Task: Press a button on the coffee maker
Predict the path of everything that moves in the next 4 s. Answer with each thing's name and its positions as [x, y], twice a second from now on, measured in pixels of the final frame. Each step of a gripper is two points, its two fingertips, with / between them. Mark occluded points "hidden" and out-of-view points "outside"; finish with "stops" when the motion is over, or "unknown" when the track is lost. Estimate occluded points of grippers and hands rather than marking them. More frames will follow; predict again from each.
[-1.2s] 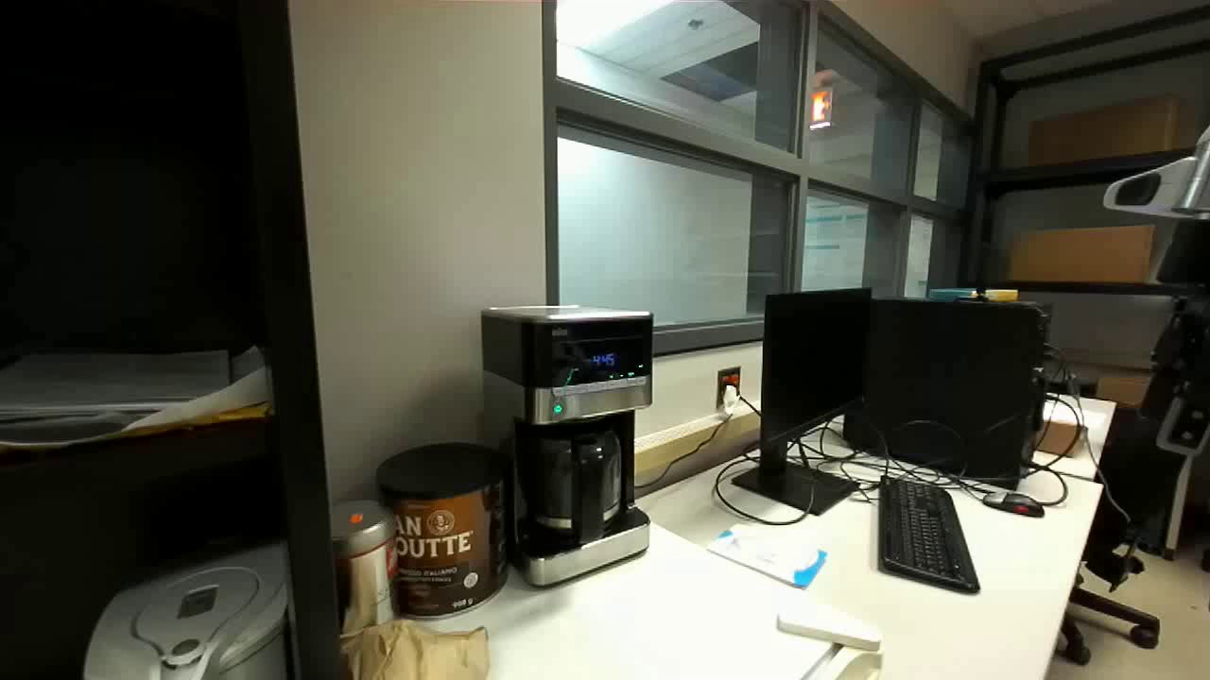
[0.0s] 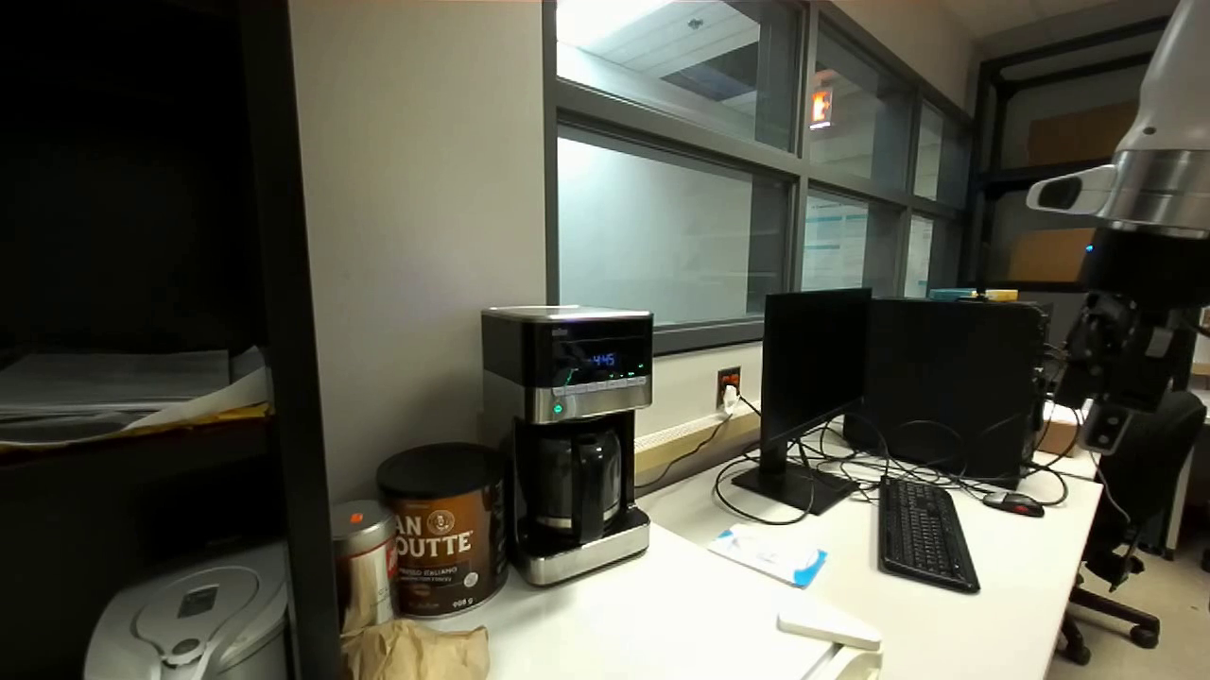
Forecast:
gripper: [1064, 405]/[1086, 446] [933, 396]/[946, 434] [819, 395]/[822, 406] [732, 386]/[732, 387] [690, 374]/[689, 375] [668, 371]/[668, 371] [655, 381]/[655, 382] stops

